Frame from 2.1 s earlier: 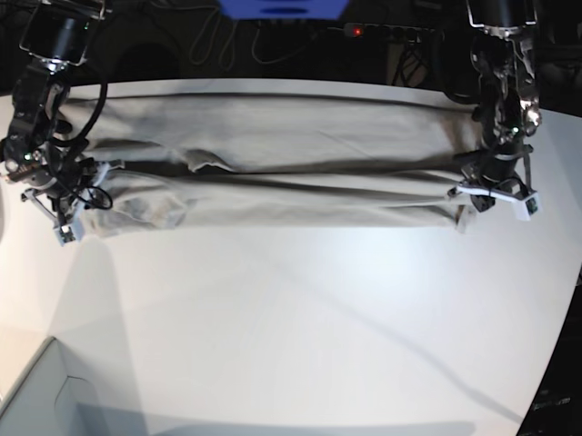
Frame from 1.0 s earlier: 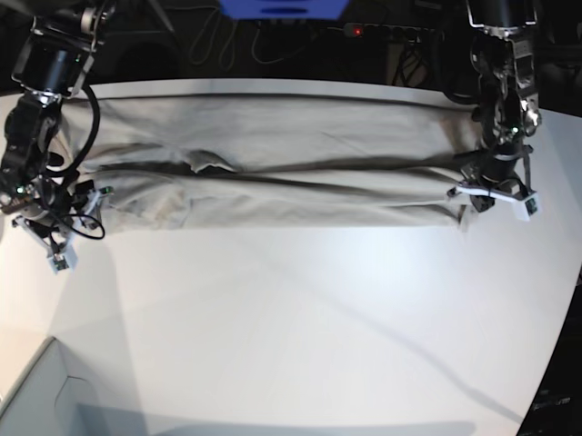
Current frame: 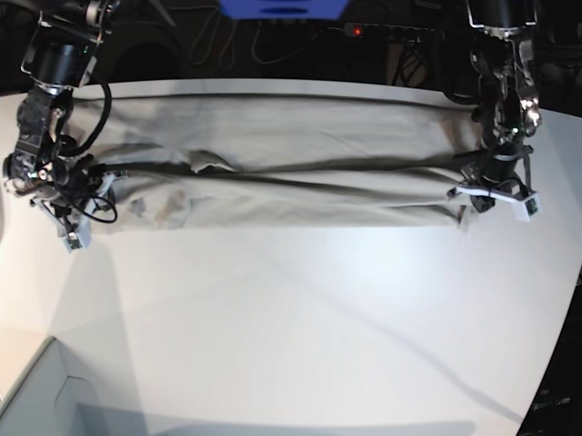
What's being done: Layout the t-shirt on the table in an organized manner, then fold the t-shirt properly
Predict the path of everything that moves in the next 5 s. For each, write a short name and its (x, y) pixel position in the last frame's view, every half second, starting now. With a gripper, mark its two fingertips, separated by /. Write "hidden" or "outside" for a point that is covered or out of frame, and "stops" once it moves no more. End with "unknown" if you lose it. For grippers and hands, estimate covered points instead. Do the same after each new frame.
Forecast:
robot's left gripper: (483, 207)/(482, 208) (488, 223)/(487, 224) (509, 210)/(508, 211) (505, 196)/(504, 197) (496, 178)/(495, 178) (496, 177)/(494, 177) (495, 186)/(494, 187) (495, 192)/(494, 192) (492, 173)/(489, 175) (505, 160)/(479, 178) (487, 157)/(471, 167)
robot's right gripper: (112, 203)/(96, 207) (92, 214)/(90, 215) (85, 178)/(82, 179) (99, 161)/(96, 161) (100, 158)/(98, 159) (77, 220)/(74, 220) (88, 192)/(86, 193) (107, 160)/(105, 161) (112, 158)/(96, 162) stops

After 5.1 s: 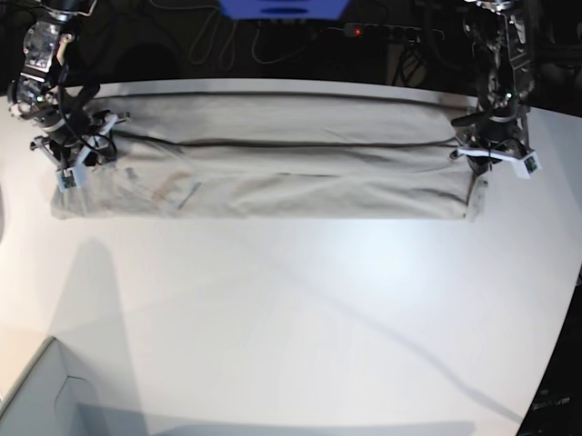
beige t-shirt: (269, 157) (266, 157) (241, 162) (221, 160) (202, 159) stops
robot's left gripper: (487, 159)/(474, 167) (459, 173)/(456, 174) (402, 204)/(397, 204) (249, 178)/(245, 175) (221, 182)/(216, 179) (228, 192)/(191, 163) (262, 202)/(244, 192) (212, 145)/(200, 132) (269, 196)/(253, 186) (318, 188)/(303, 183) (325, 179)/(310, 174)
robot's right gripper: (113, 158)/(97, 162) (122, 158)/(105, 162) (122, 158)/(105, 162) (122, 157)/(105, 161) (122, 156)/(106, 161) (122, 156)/(105, 161) (122, 157)/(105, 161) (124, 157)/(108, 161) (125, 157)/(108, 162) (112, 183)/(82, 189) (94, 166)/(67, 168)

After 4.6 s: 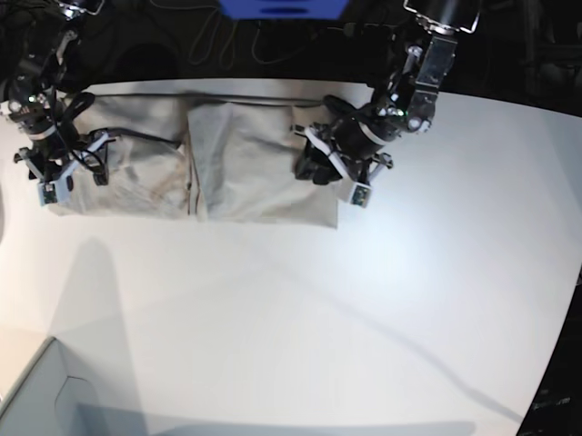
beige t-shirt: (198, 159) (199, 159) (200, 159) (201, 159) (216, 162) (227, 161) (226, 161) (247, 163) (284, 165) (294, 167) (298, 166)
robot's left gripper: (318, 180)/(304, 175) (325, 178)/(311, 174) (325, 178)/(311, 174) (325, 179)/(311, 174) (322, 208)/(306, 202) (424, 198)/(409, 198) (386, 187)/(386, 187) (380, 190)/(380, 190) stops
robot's right gripper: (105, 182)/(74, 186) (95, 167)/(68, 168) (94, 165)/(67, 166) (89, 159)/(63, 158) (111, 164)/(93, 165) (102, 161)/(99, 161) (104, 179)/(101, 180) (177, 180)/(174, 182) (278, 186)/(274, 189) (328, 172)/(325, 175) (353, 184)/(351, 187)

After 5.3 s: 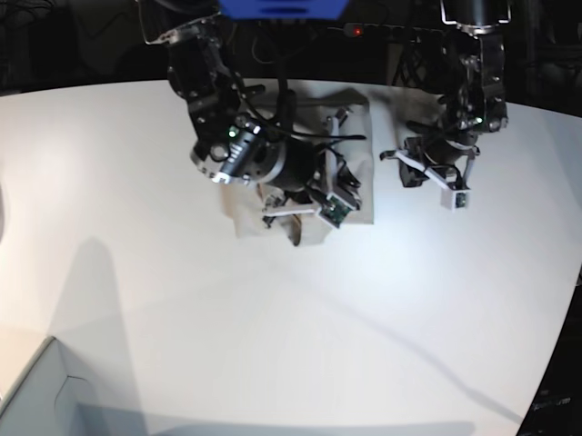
beige t-shirt: (298, 165) (296, 162) (296, 159) (296, 159) (296, 159) (296, 159) (296, 159) (300, 157) (316, 145) (321, 142) (321, 142)
robot's left gripper: (407, 183)/(407, 183) (460, 174)/(460, 174) (473, 175)/(472, 175) (472, 185)/(471, 185) (473, 187)/(473, 187) (473, 187)/(473, 187) (474, 192)/(474, 192) (509, 191)/(509, 191) (522, 185)/(522, 185) (520, 177)/(520, 177) (515, 152)/(515, 152)
robot's right gripper: (352, 185)/(349, 188) (354, 175)/(342, 191) (277, 206)/(254, 229) (300, 158)/(278, 183) (304, 162)/(290, 179) (346, 133)/(345, 135) (342, 99)/(333, 123) (329, 164)/(328, 165) (380, 101)/(379, 103) (372, 149)/(371, 151) (377, 167)/(377, 168)

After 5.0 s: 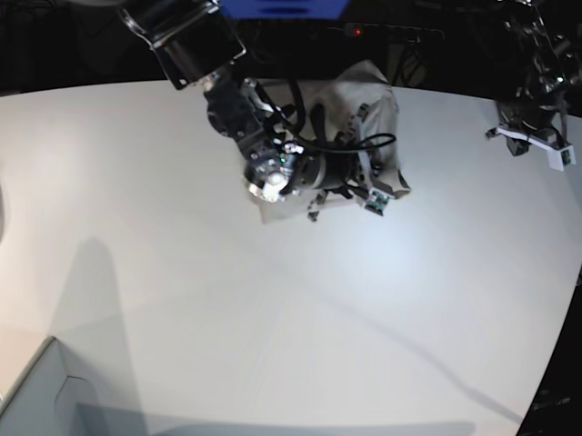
beige t-shirt: (321, 142) (321, 142) (321, 142) (321, 142) (321, 142) (311, 147) (281, 164) (232, 180) (207, 163) (210, 169) (215, 171)
robot's left gripper: (515, 152)/(515, 152) (514, 156)/(514, 156) (501, 156)/(494, 159) (407, 159)/(378, 167) (399, 138)/(369, 144) (392, 129)/(364, 137) (349, 183)/(344, 184) (269, 230)/(265, 225) (220, 223)/(218, 217) (218, 248)/(213, 217) (239, 308)/(230, 275)
robot's right gripper: (377, 167)/(377, 168) (376, 178)/(376, 179) (364, 264)/(363, 265) (268, 249)/(266, 250) (246, 238)/(245, 239) (246, 239)/(245, 240) (180, 259)/(179, 260) (62, 235)/(60, 235) (33, 190)/(32, 190) (33, 183)/(32, 182) (51, 161)/(50, 161)

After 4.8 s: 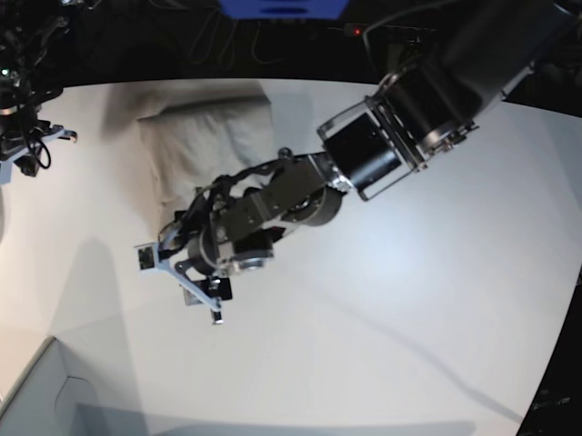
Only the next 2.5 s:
robot's left gripper: (197, 282)/(192, 249) (417, 295)/(391, 278) (506, 153)/(486, 149) (492, 105)/(472, 103) (431, 39)/(431, 39) (373, 13)/(373, 13)
robot's right gripper: (34, 173)/(33, 172) (118, 163)/(117, 164) (169, 156)/(167, 156) (174, 136)/(172, 136) (106, 119)/(105, 119) (127, 10)/(126, 10)

